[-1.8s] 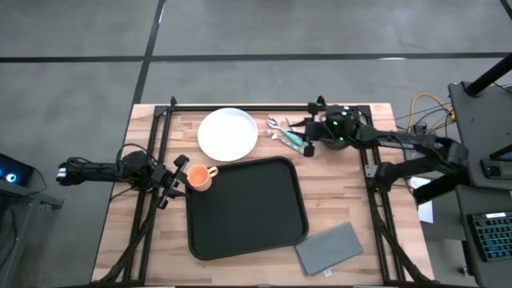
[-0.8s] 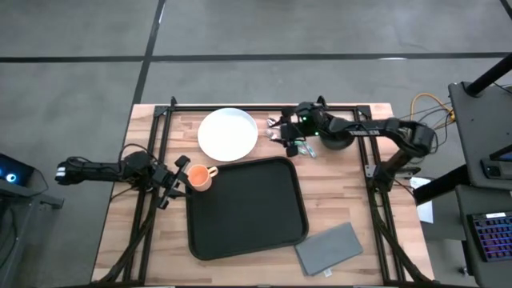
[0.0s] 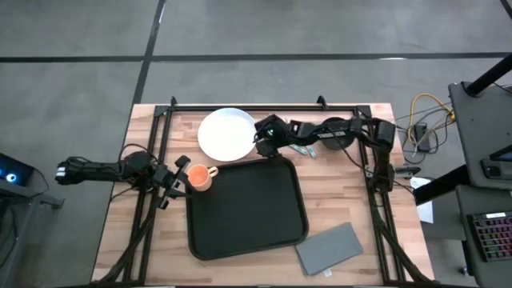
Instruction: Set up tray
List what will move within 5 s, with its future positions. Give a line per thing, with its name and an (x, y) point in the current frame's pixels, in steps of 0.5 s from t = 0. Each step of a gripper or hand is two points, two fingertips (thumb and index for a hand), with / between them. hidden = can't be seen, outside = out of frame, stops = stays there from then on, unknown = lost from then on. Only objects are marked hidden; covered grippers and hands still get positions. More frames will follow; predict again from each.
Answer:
human hand: outside outside outside outside outside (283, 286)/(273, 285) (281, 285)/(276, 279) (276, 283)/(273, 275) (272, 281)/(268, 274) (269, 279)/(264, 273) (268, 277)/(262, 271)
robot's right gripper: (256, 152)/(252, 143) (253, 150)/(249, 141) (253, 151)/(249, 142) (254, 147)/(250, 139) (254, 148)/(251, 140) (254, 148)/(250, 141) (263, 141)/(258, 135) (262, 139)/(257, 134) (258, 136)/(253, 131) stops

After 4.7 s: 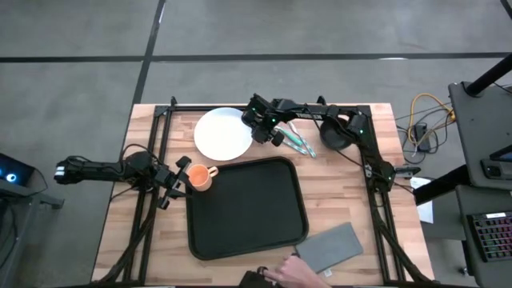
robot's left gripper: (198, 191)/(195, 195) (198, 191)/(195, 195) (198, 191)/(195, 195) (198, 191)/(195, 195) (198, 191)/(195, 195) (198, 191)/(195, 195) (198, 191)/(195, 195) (198, 191)/(195, 195) (198, 190)/(195, 195) (202, 180)/(201, 185) (204, 164)/(204, 169)
robot's right gripper: (258, 138)/(252, 133) (260, 136)/(253, 131) (257, 130)/(251, 126) (256, 133)/(250, 130) (256, 134)/(251, 131) (256, 129)/(253, 126) (248, 139)/(248, 139) (247, 151)/(247, 151) (262, 162)/(262, 162) (278, 174)/(278, 174) (296, 175)/(296, 175)

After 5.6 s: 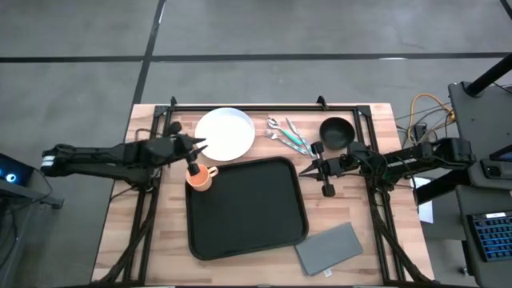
white plate: (226, 134) (226, 134) (226, 134) (226, 134) (226, 134) (225, 134) (223, 133) (223, 130) (225, 130) (229, 134) (233, 147)
robot's left gripper: (206, 140)/(208, 144) (226, 149)/(226, 153) (237, 151)/(237, 155) (235, 153)/(236, 157) (236, 154)/(237, 158) (234, 152)/(235, 156) (232, 153)/(233, 157) (232, 154)/(232, 154) (232, 149)/(232, 149) (236, 157)/(236, 157) (235, 171)/(235, 171)

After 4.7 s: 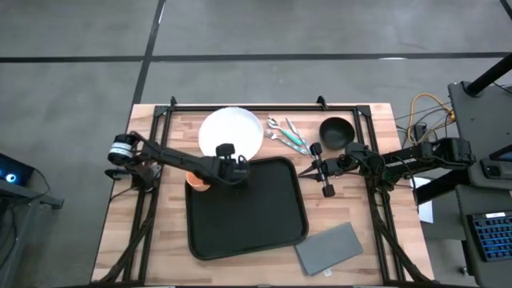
white plate: (230, 136) (235, 154) (240, 172) (241, 192) (235, 210) (226, 214) (223, 216) stops
robot's left gripper: (234, 162)/(234, 162) (236, 175)/(236, 175) (235, 197)/(235, 197) (236, 222)/(236, 222) (227, 240)/(227, 240) (221, 247)/(221, 247) (219, 248)/(219, 248) (219, 246)/(218, 250) (220, 245)/(219, 251) (224, 241)/(222, 247) (227, 230)/(225, 236)

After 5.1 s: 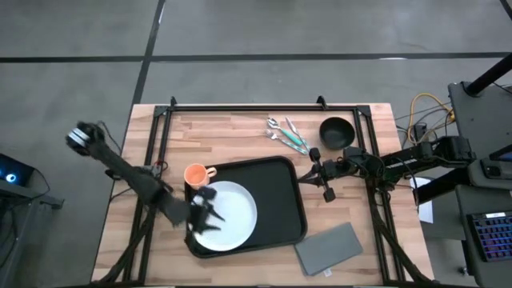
robot's left gripper: (224, 220)/(221, 227) (208, 185)/(206, 192) (203, 182)/(201, 189) (197, 181)/(195, 188) (193, 180)/(191, 187) (195, 181)/(193, 188) (198, 173)/(197, 180) (200, 176)/(200, 183) stops
robot's right gripper: (297, 180)/(297, 180) (295, 176)/(295, 176) (294, 164)/(294, 164) (288, 163)/(288, 163) (288, 161)/(288, 161) (288, 152)/(288, 152) (298, 142)/(298, 142) (303, 137)/(303, 137) (312, 138)/(312, 138) (313, 140)/(314, 138) (313, 140)/(317, 134)

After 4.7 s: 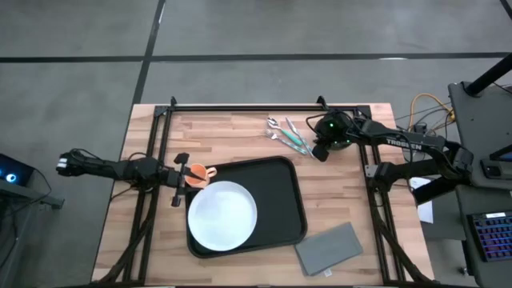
black bowl: (337, 134) (337, 134) (337, 134) (337, 133) (336, 132) (330, 127) (322, 126) (299, 130) (274, 150) (254, 171) (239, 193)
robot's left gripper: (205, 180)/(204, 187) (202, 175)/(202, 182) (196, 174)/(195, 181) (198, 177)/(197, 184) stops
robot's right gripper: (313, 141)/(315, 137) (314, 140)/(319, 133) (318, 141)/(323, 135) (317, 142)/(321, 137) (315, 139)/(318, 136) (318, 139)/(318, 139) (313, 136)/(313, 136) (293, 150)/(293, 150) (270, 168)/(270, 168) (258, 194)/(258, 194) (249, 210)/(249, 210)

